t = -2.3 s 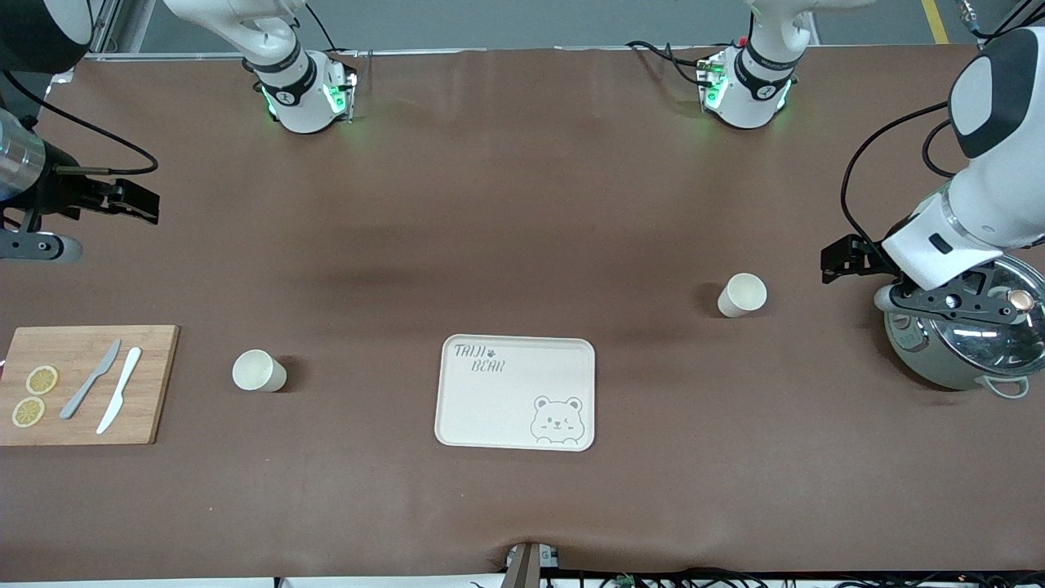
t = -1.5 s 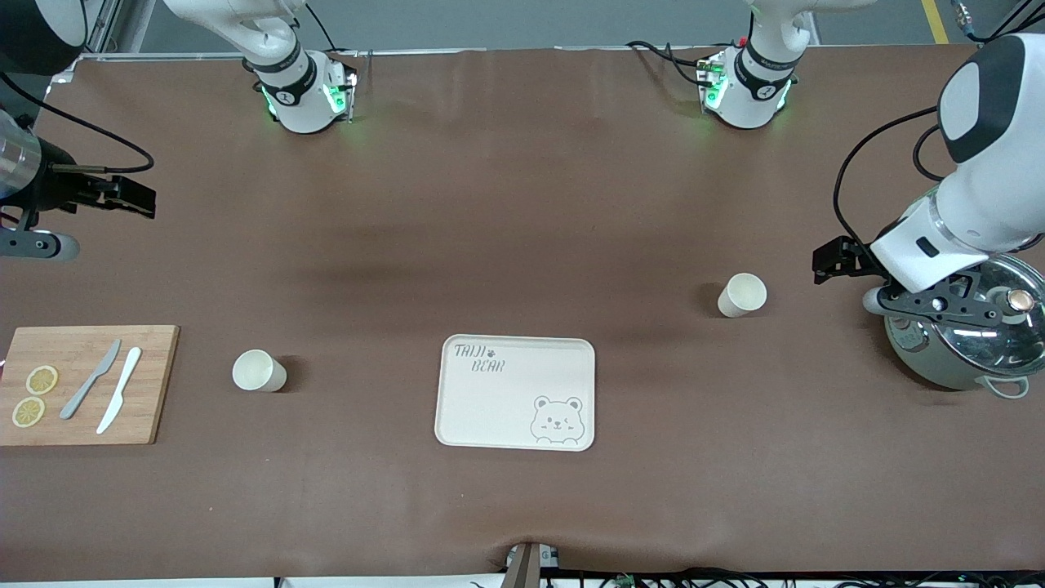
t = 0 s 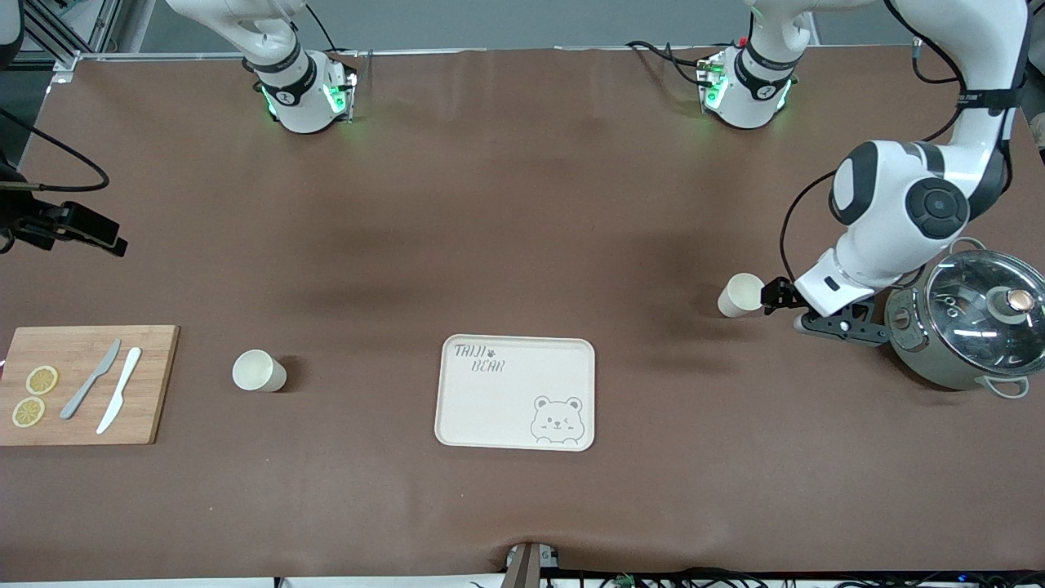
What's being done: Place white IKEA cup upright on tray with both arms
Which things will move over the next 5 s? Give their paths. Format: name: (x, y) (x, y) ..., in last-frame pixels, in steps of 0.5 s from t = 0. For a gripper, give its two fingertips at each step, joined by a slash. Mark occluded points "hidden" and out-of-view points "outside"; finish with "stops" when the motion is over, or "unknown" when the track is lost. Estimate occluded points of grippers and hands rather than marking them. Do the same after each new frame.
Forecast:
white cup: (741, 296) (741, 296) (741, 296) (741, 296) (741, 296) (742, 297) (742, 299) (743, 302) (737, 309) (713, 328) (672, 347)
robot's left gripper: (768, 310)/(817, 319) (758, 302)/(804, 310) (756, 296)/(801, 303) (750, 291)/(793, 298) (740, 289)/(783, 297) (737, 290)/(780, 298) (743, 298)/(775, 304) (755, 307)/(758, 308) (756, 312)/(758, 313) (732, 330)/(734, 331) (684, 355)/(686, 356)
robot's right gripper: (57, 244)/(123, 250) (75, 261)/(140, 265) (85, 262)/(149, 264) stops

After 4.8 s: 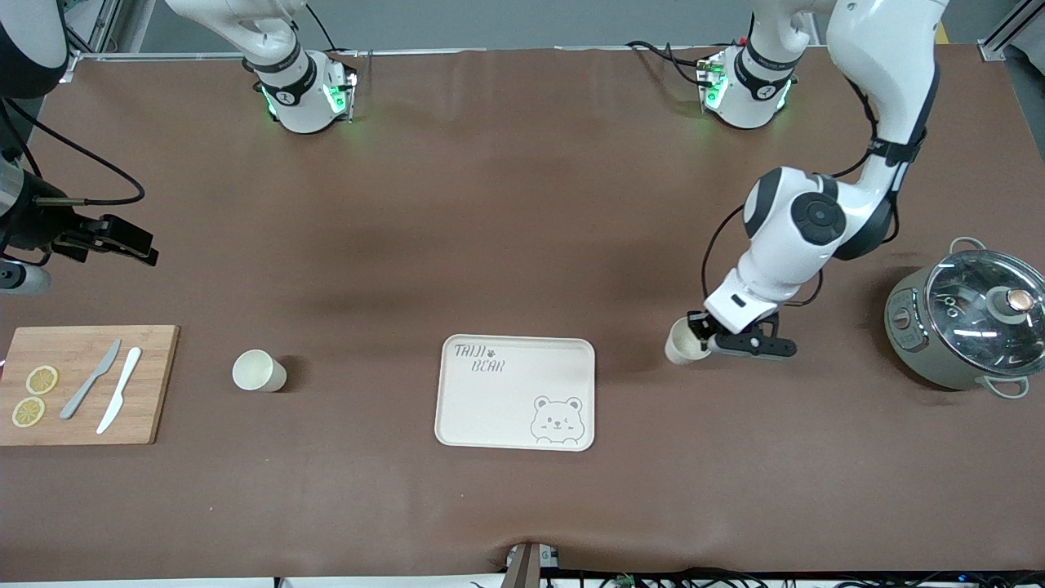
white cup: (687, 340) (643, 360) (602, 364) (575, 364) (566, 368) (564, 371) stops
robot's left gripper: (702, 346)/(704, 347) (656, 366)/(659, 366) (618, 368)/(620, 368) (586, 365)/(588, 365) (580, 371)/(582, 371) (579, 374)/(581, 374) (576, 377)/(579, 377) (575, 378)/(578, 378) (564, 379)/(588, 379) (556, 378)/(596, 379) (554, 379)/(599, 381)
robot's right gripper: (90, 256)/(154, 259) (90, 256)/(154, 259) (90, 256)/(154, 259) (89, 256)/(153, 259) (88, 256)/(152, 259) (89, 256)/(152, 259) (89, 256)/(152, 259) (73, 273)/(138, 278) (82, 332)/(142, 334) (122, 352)/(176, 354) (154, 362)/(204, 363)

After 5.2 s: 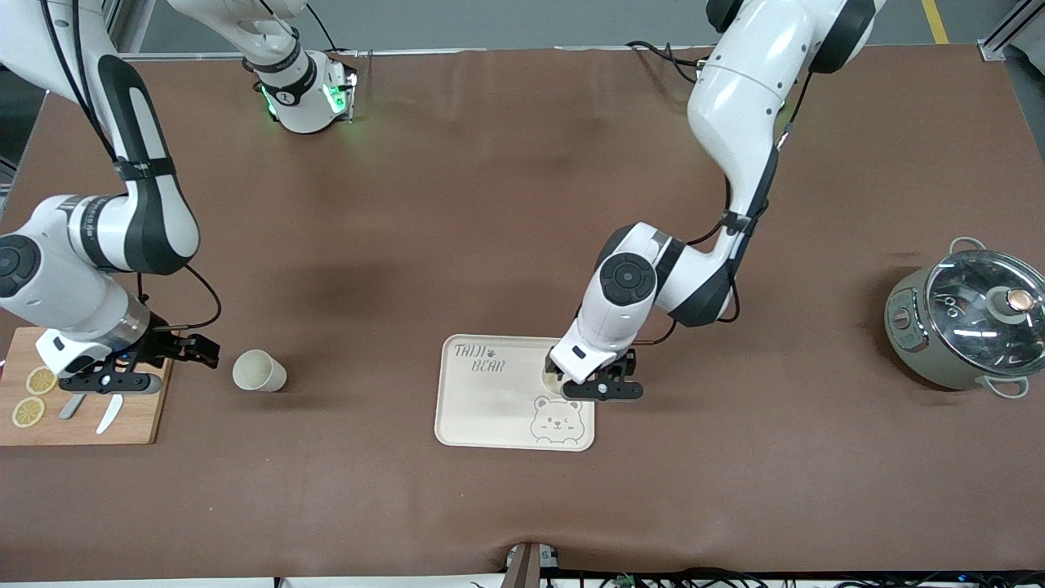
white cup: (258, 371) (258, 371) (258, 371) (258, 371) (258, 371) (258, 371) (255, 374) (248, 376) (246, 373) (241, 357) (321, 347)
robot's left gripper: (560, 375)/(606, 376) (607, 359)/(659, 361) (711, 360)/(769, 365) (814, 364)/(874, 370) (848, 330)/(910, 334) (861, 288)/(926, 293) (844, 249)/(909, 256) (834, 227)/(898, 236) (828, 232)/(892, 239) (838, 231)/(904, 237) (836, 237)/(902, 243)
robot's right gripper: (163, 363)/(213, 363) (182, 366)/(230, 365) (189, 373)/(236, 372) (200, 380)/(245, 380) (212, 380)/(256, 379) (213, 379)/(257, 379) (229, 382)/(247, 381) (236, 383)/(239, 383) (235, 379)/(237, 379) (228, 360)/(230, 360) (311, 346)/(313, 346)

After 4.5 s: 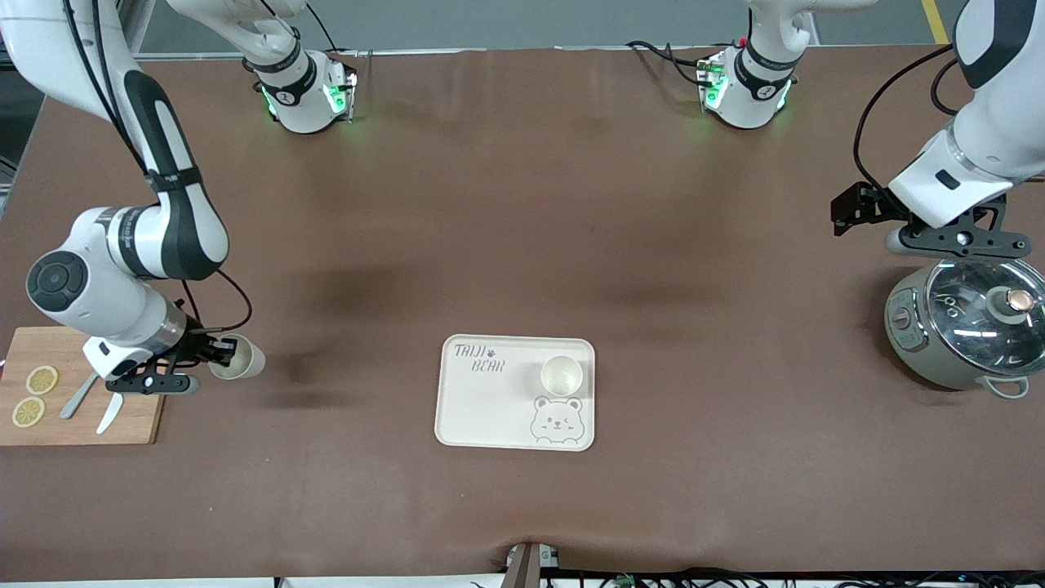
white cup: (237, 358) (316, 347) (388, 348) (449, 364) (457, 369) (464, 372) stops
robot's left gripper: (838, 231)/(904, 237) (836, 236)/(902, 243) (840, 241)/(905, 247) (836, 243)/(900, 249) (835, 244)/(898, 250) (834, 242)/(898, 252) stops
robot's right gripper: (226, 361)/(228, 361) (305, 346)/(308, 347) (389, 342)/(391, 343) (442, 360)/(443, 361) (450, 366)/(452, 367) (454, 370)/(456, 371) (458, 371)/(460, 372) (460, 372)/(462, 373) (456, 370)/(467, 376) (442, 365)/(480, 384) (423, 330)/(466, 352)

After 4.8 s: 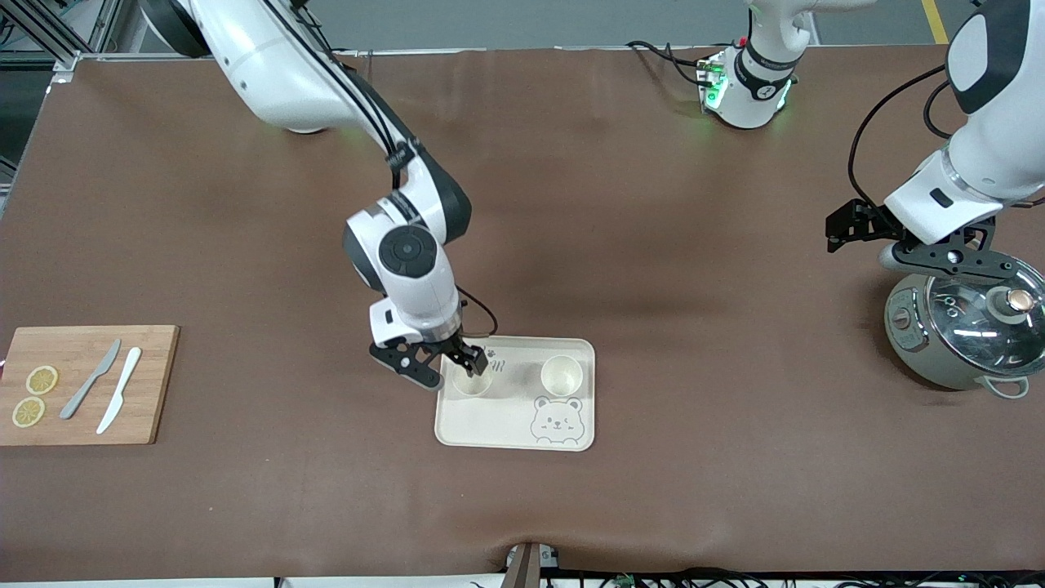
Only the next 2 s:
robot's right gripper: (431, 351)/(471, 372) (374, 286)/(424, 306) (169, 243)/(230, 251) (102, 256)/(160, 260) (129, 266)/(184, 269)

